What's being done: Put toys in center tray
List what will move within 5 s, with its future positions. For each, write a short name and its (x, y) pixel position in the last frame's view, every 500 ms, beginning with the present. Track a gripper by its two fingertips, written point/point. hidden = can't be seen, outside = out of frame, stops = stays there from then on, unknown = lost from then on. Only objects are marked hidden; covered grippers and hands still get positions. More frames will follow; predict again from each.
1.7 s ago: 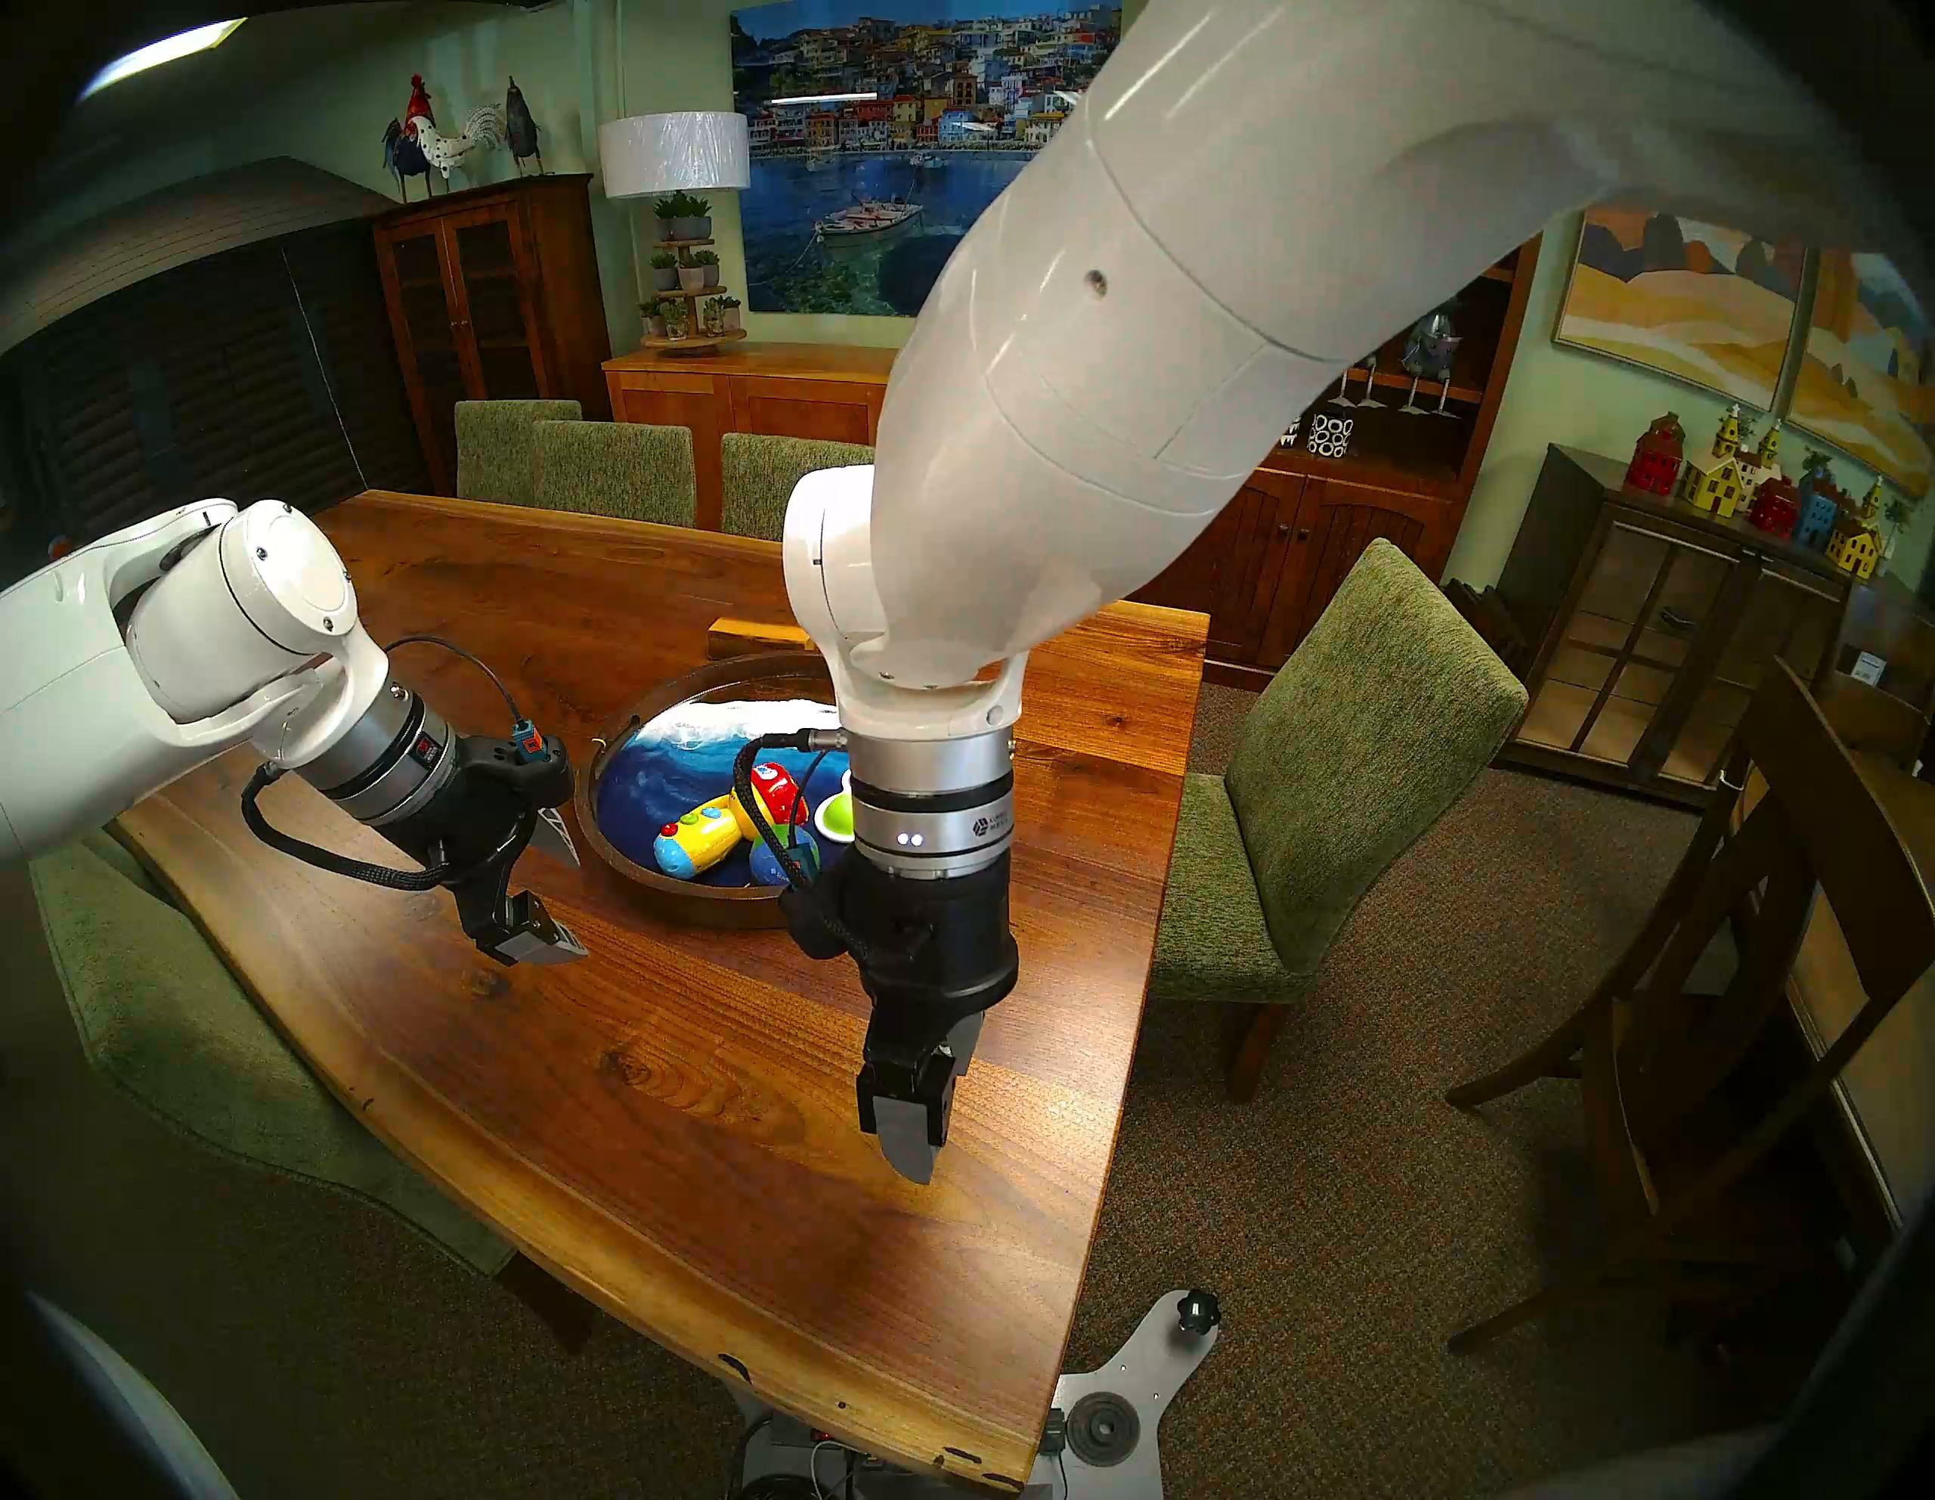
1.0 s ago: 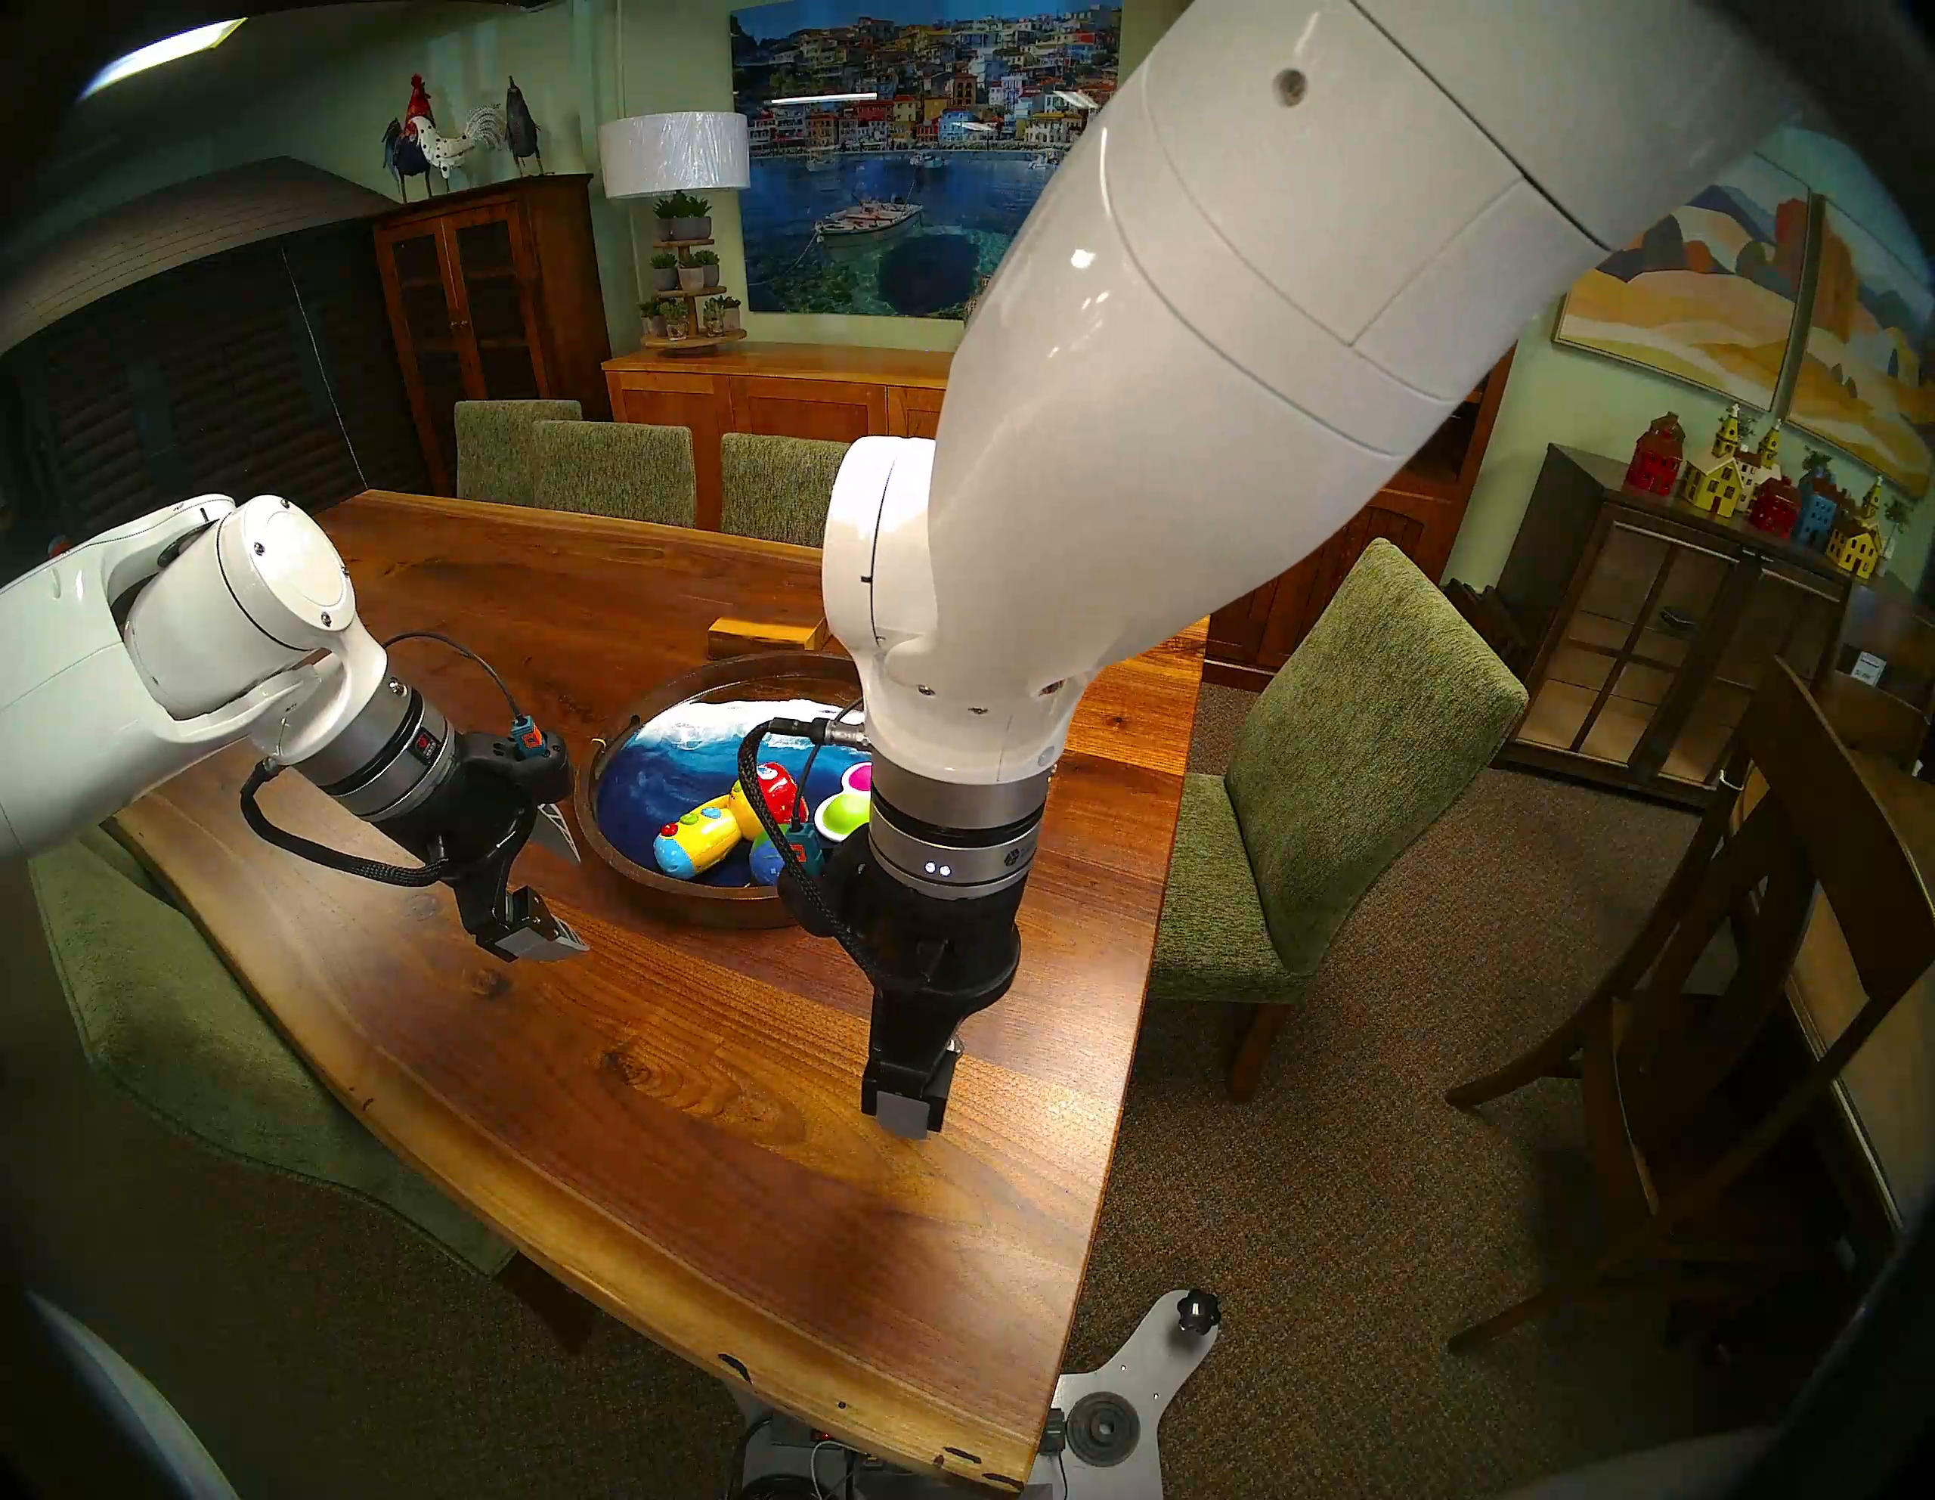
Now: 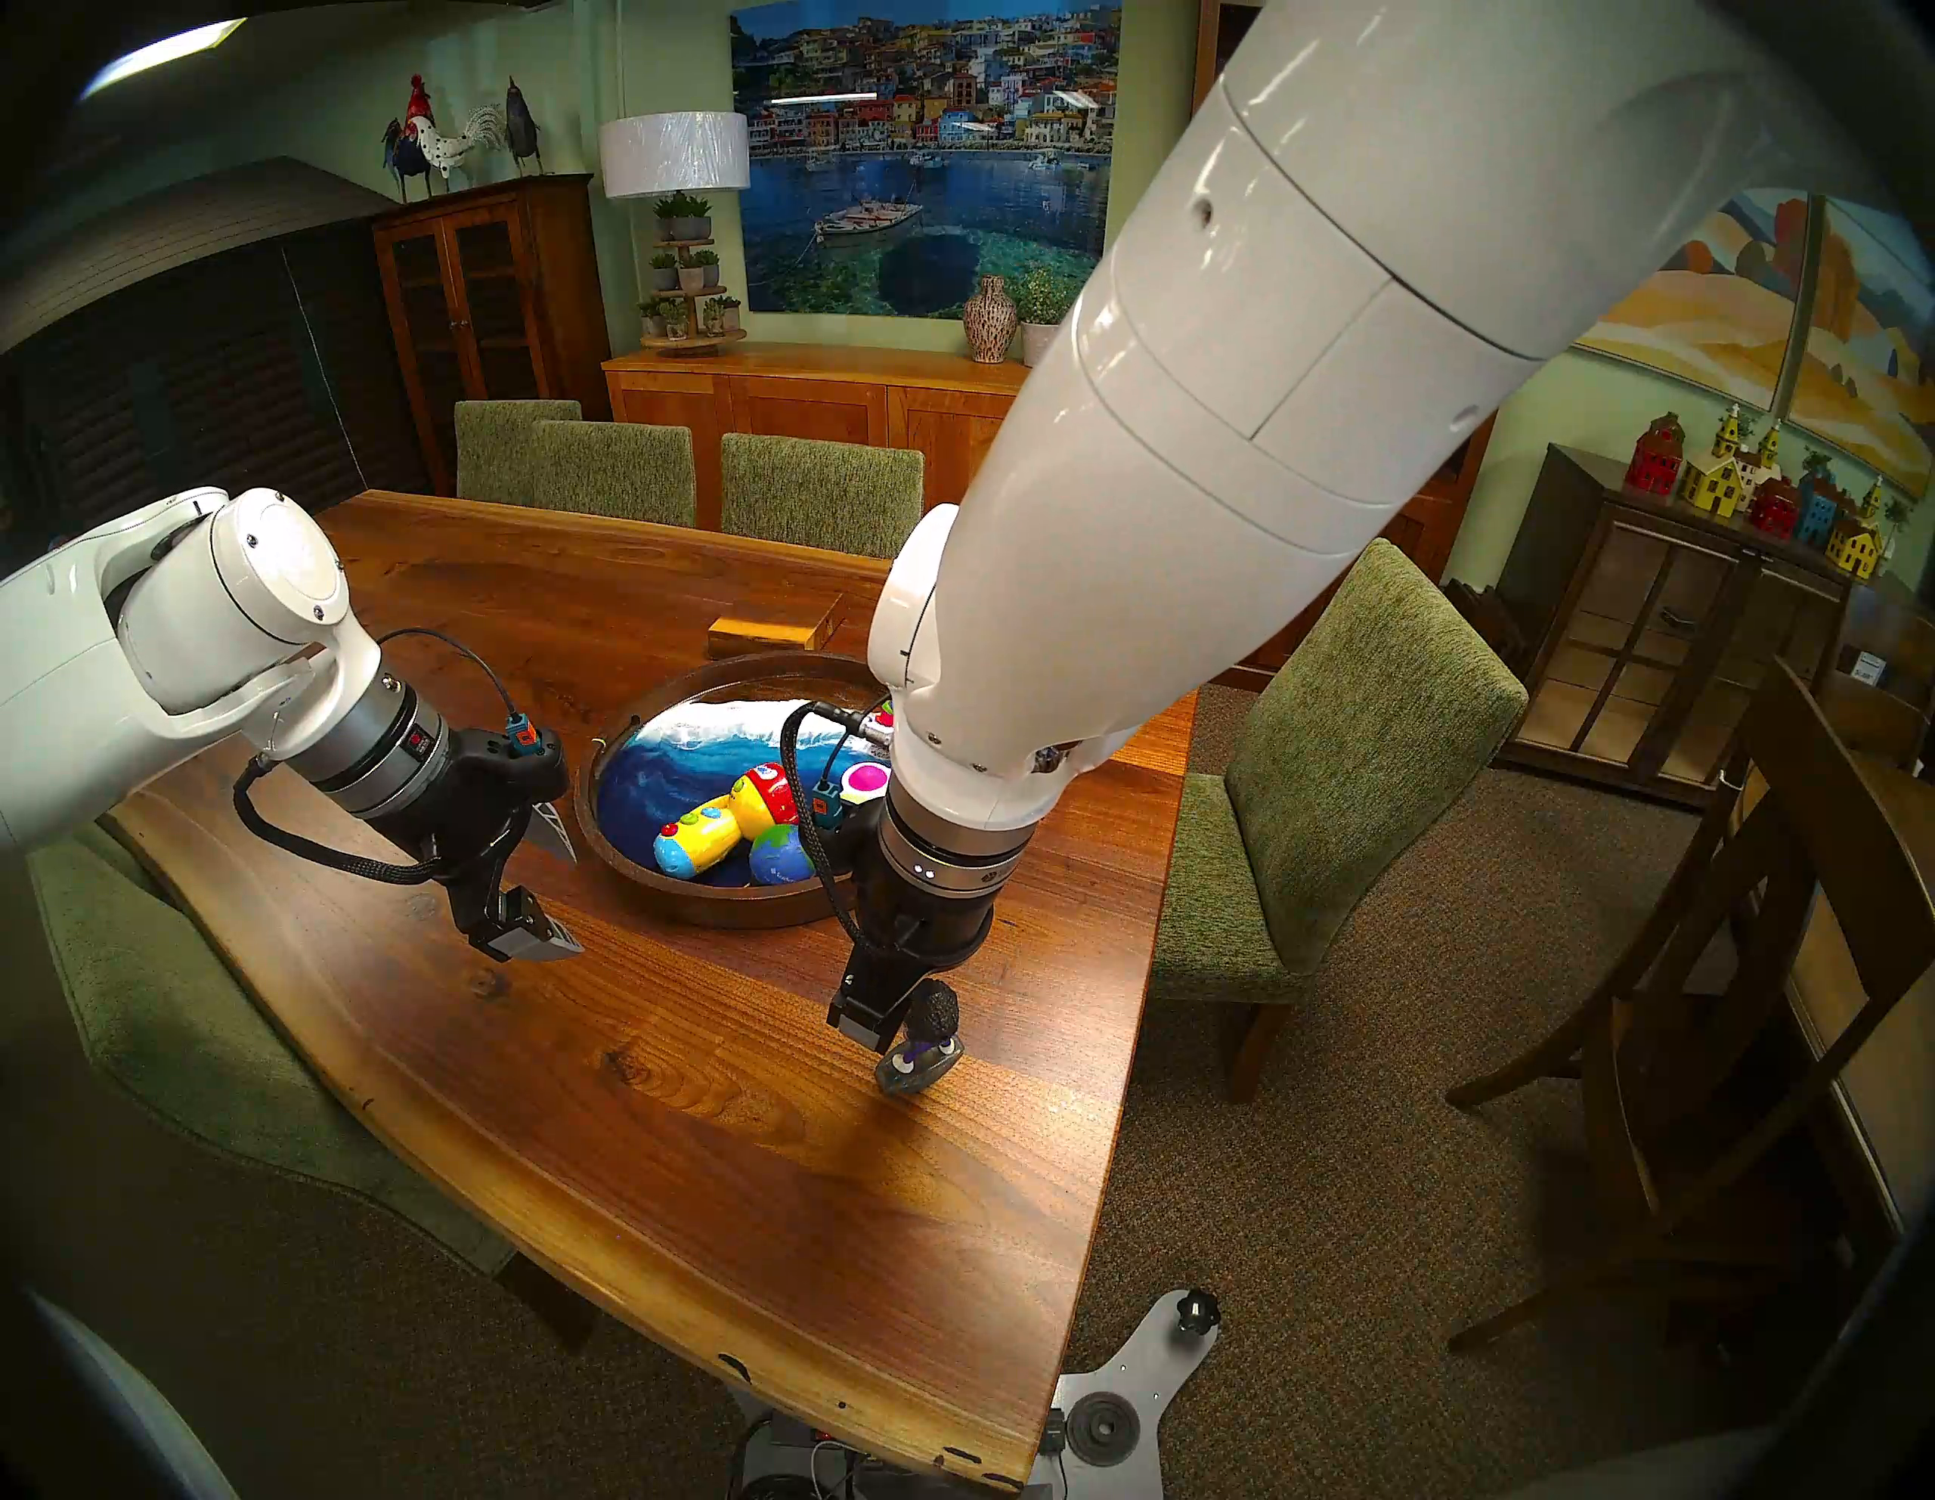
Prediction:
small dark-haired figurine on a gray base: (922, 1037) (922, 1037) (922, 1037) (922, 1037) (925, 1046) (927, 938) (908, 848) (879, 793) (865, 771) stops
robot's right gripper: (933, 917)/(879, 1010) (950, 923)/(893, 1011) (950, 942)/(892, 1025) (957, 955)/(900, 1035) (945, 978)/(919, 1012) (937, 896)/(919, 920) (917, 783)/(903, 805) (881, 748)/(868, 770) (868, 729)/(855, 750) stops

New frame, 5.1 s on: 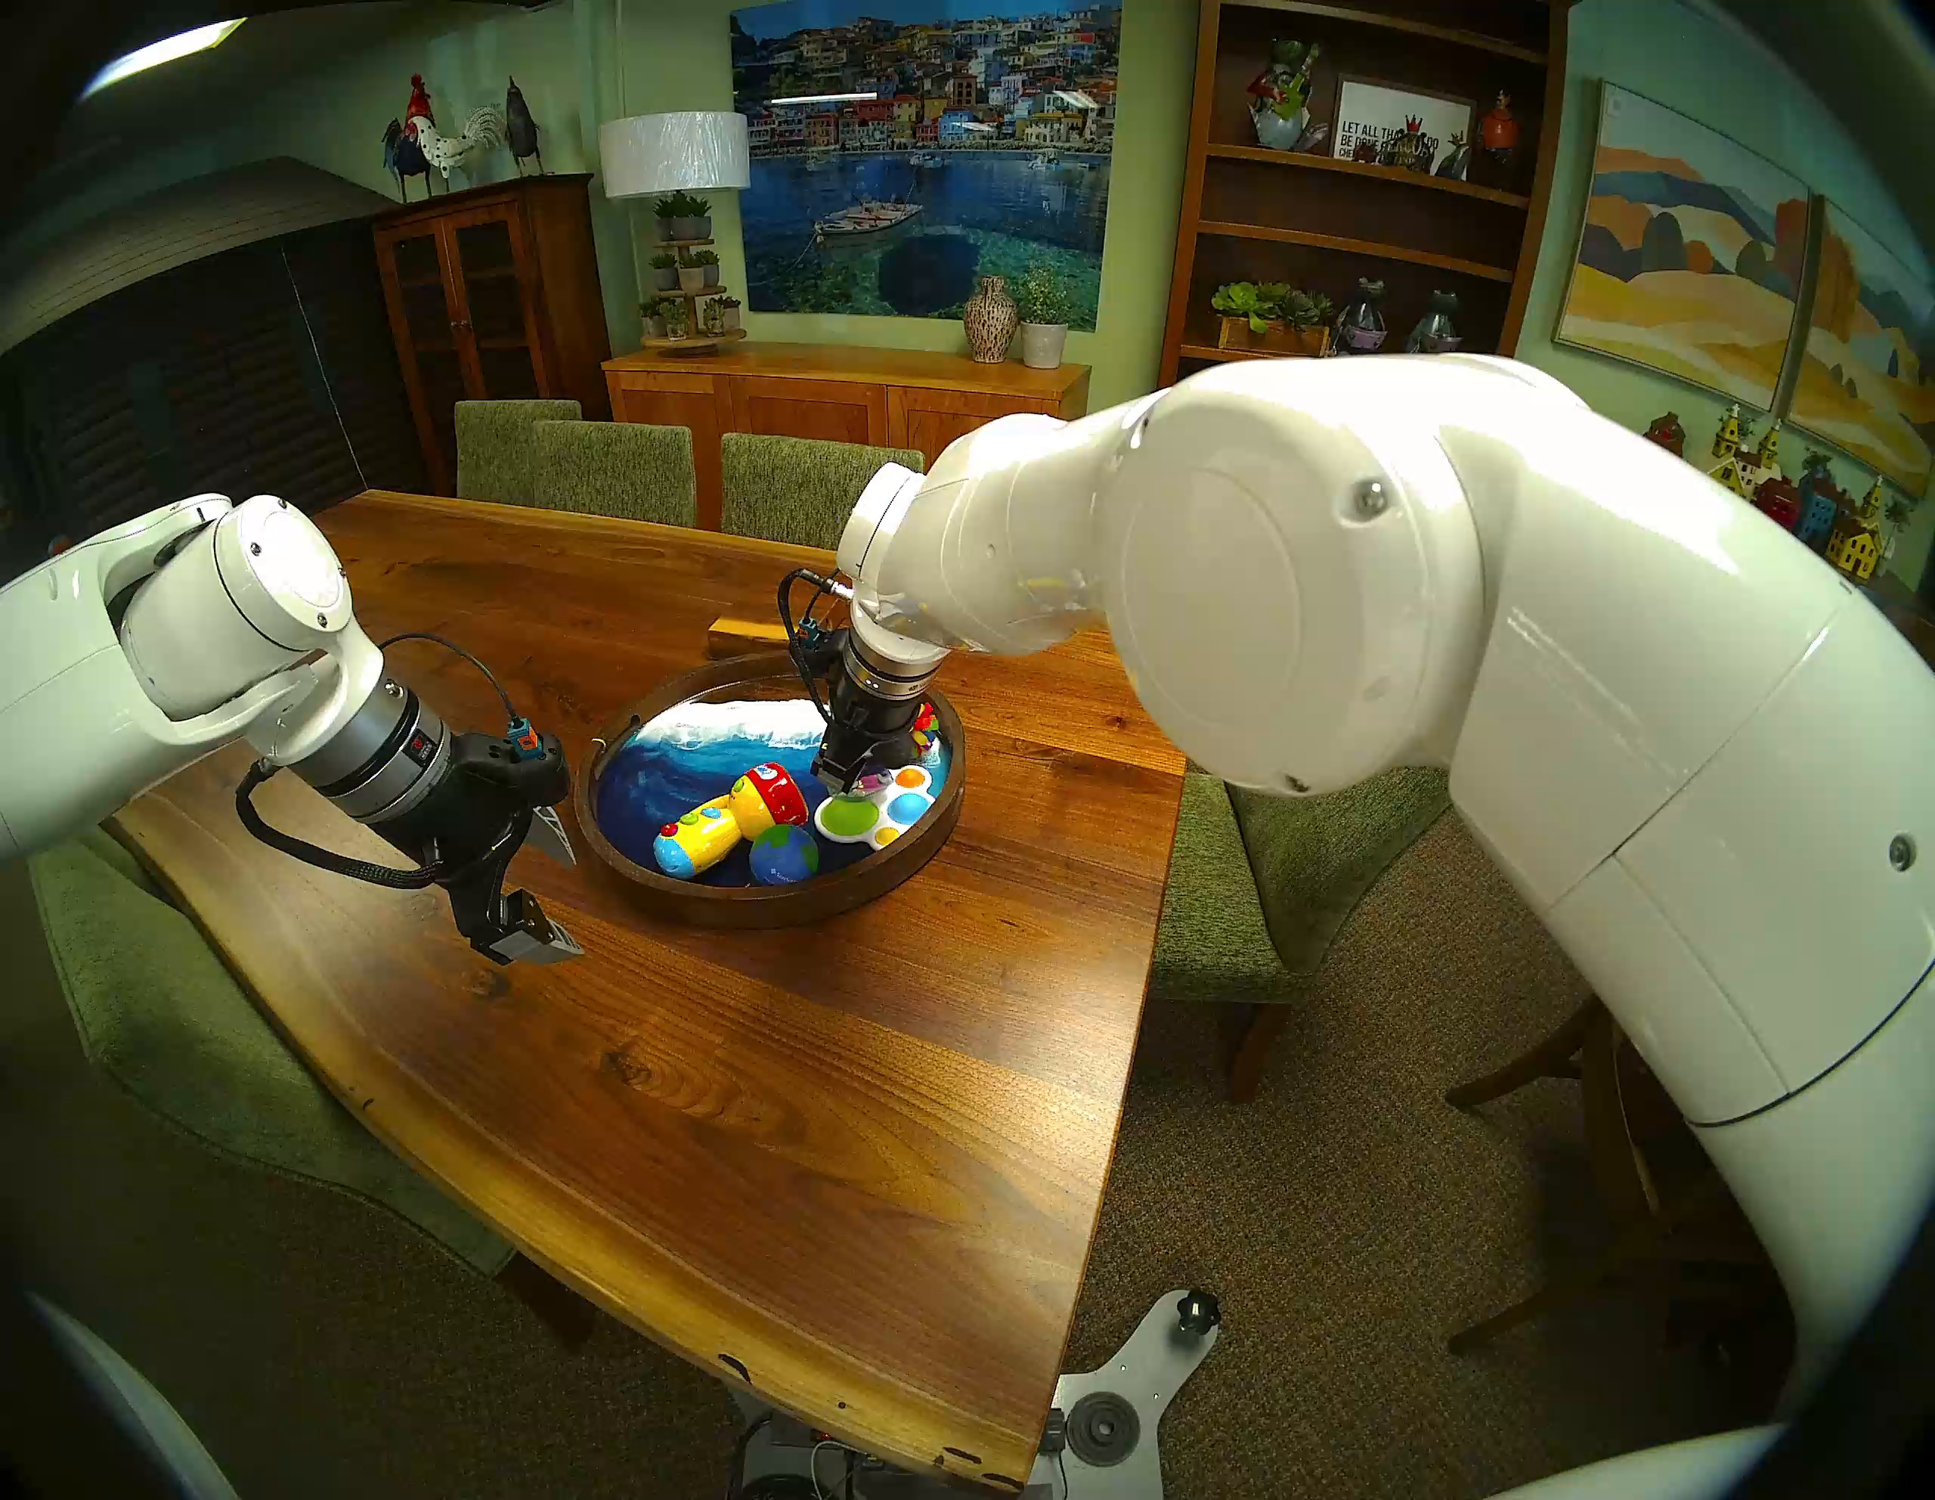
small dark-haired figurine on a gray base: (865, 759) (937, 786) (937, 786) (937, 786) (937, 786) (937, 786) (935, 788) (928, 791) (910, 790) (886, 785) (862, 780)
robot's right gripper: (870, 717)/(851, 749) (885, 686)/(846, 749) (914, 702)/(876, 762) (977, 729)/(939, 786) (1015, 736)/(981, 791) (1012, 750)/(980, 806) (992, 760)/(960, 816) (974, 784)/(965, 800) (957, 760)/(949, 775) (920, 753)/(912, 769) (893, 755)/(882, 778)

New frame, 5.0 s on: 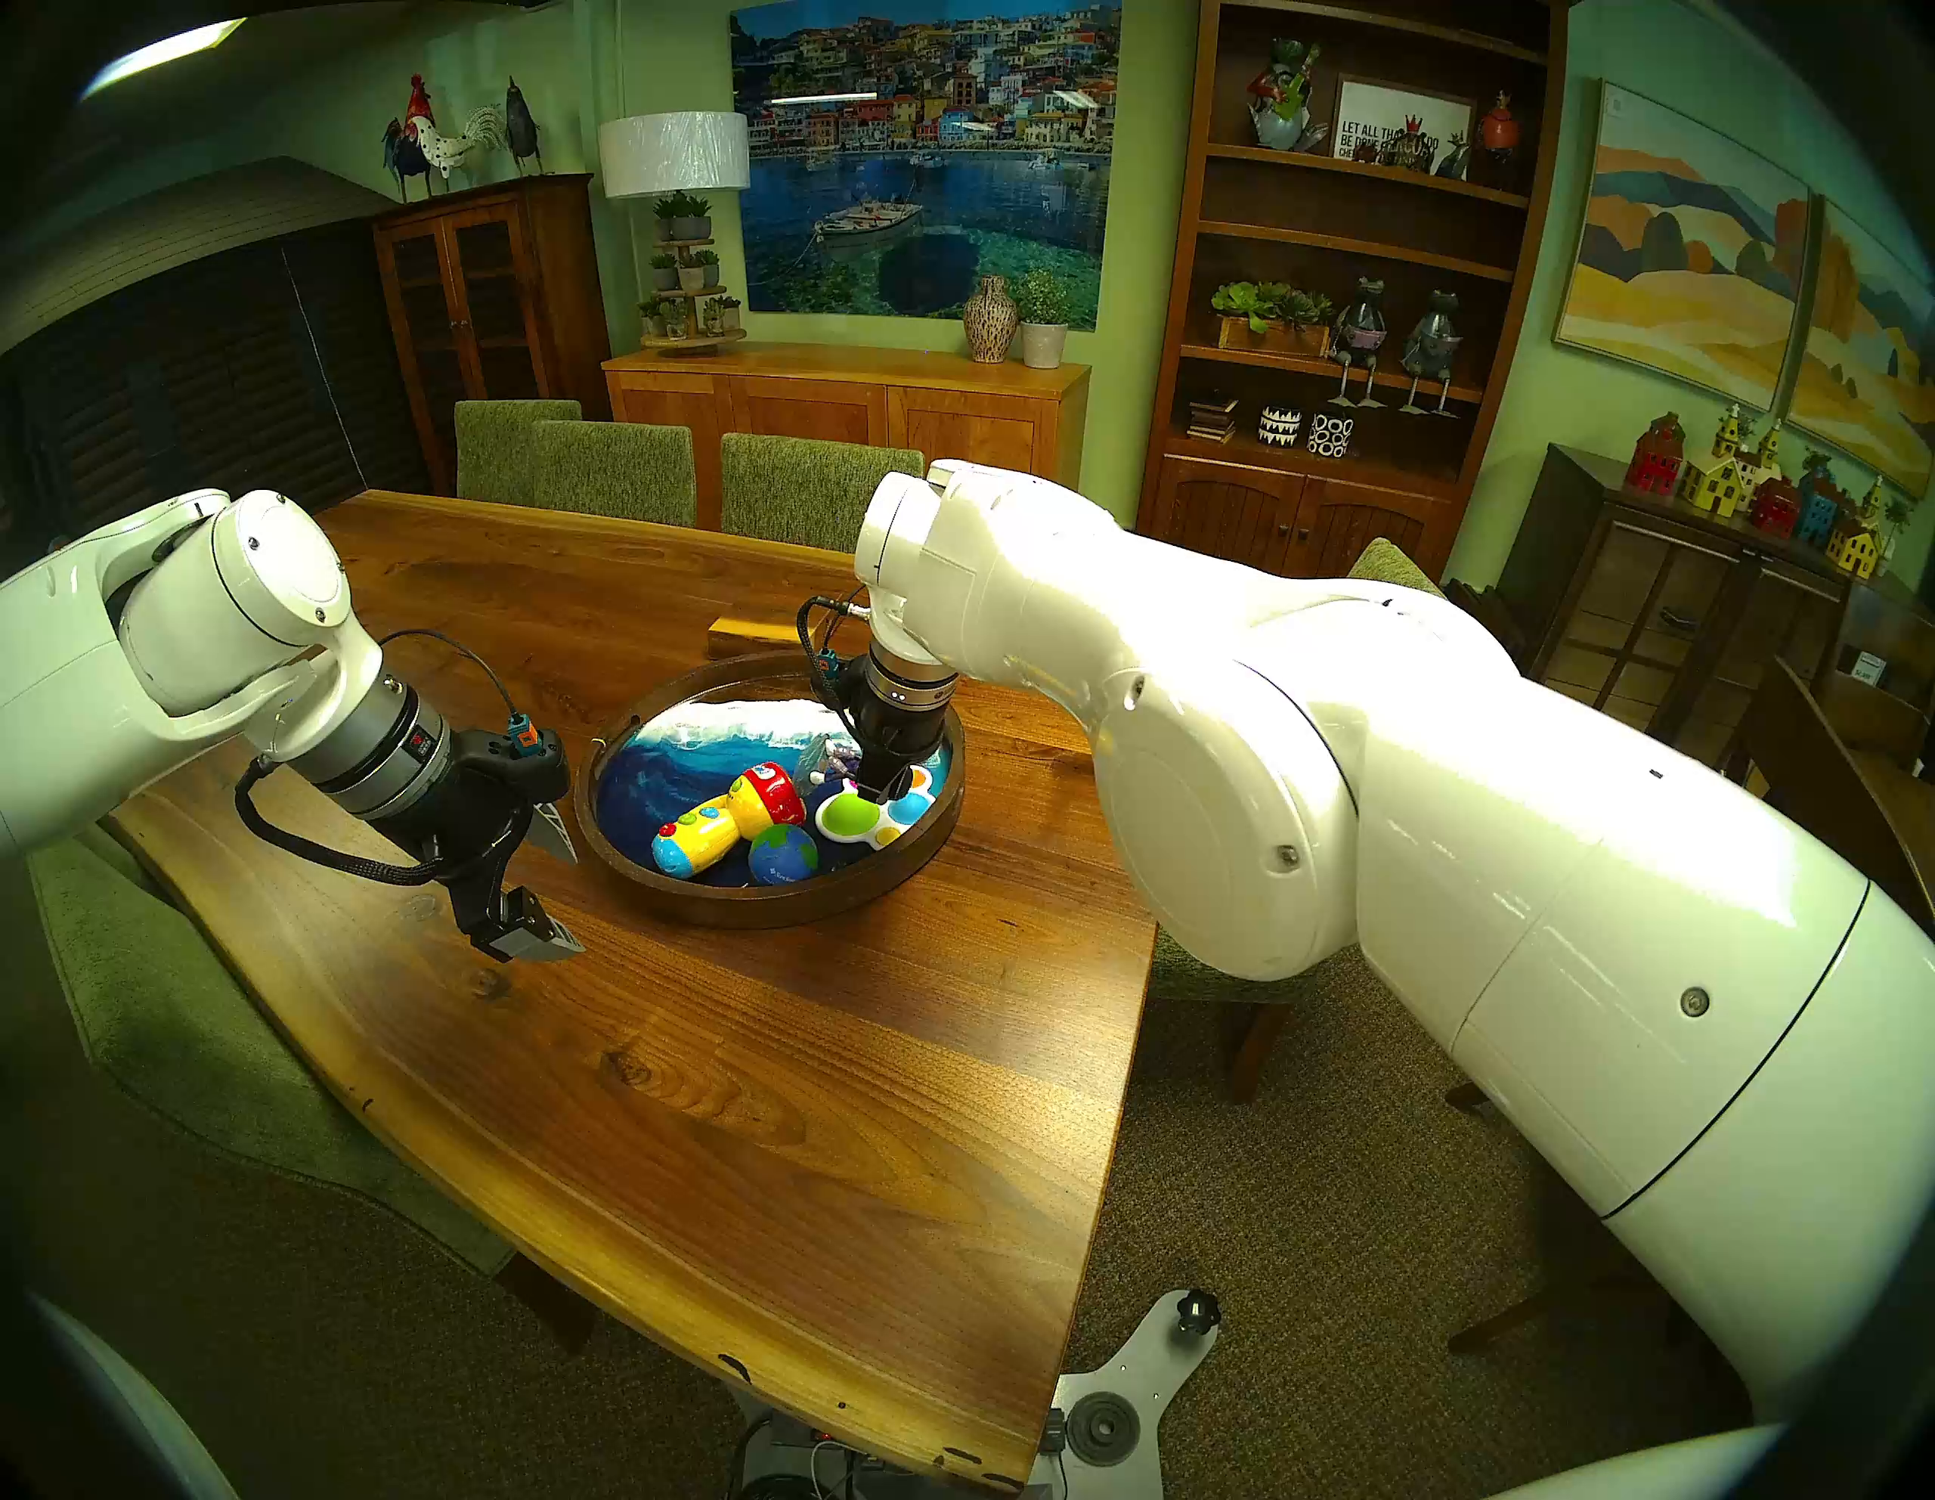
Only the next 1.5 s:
robot's right gripper: (893, 755)/(882, 778) (888, 761)/(878, 784) (911, 723)/(887, 775) (942, 691)/(913, 750)

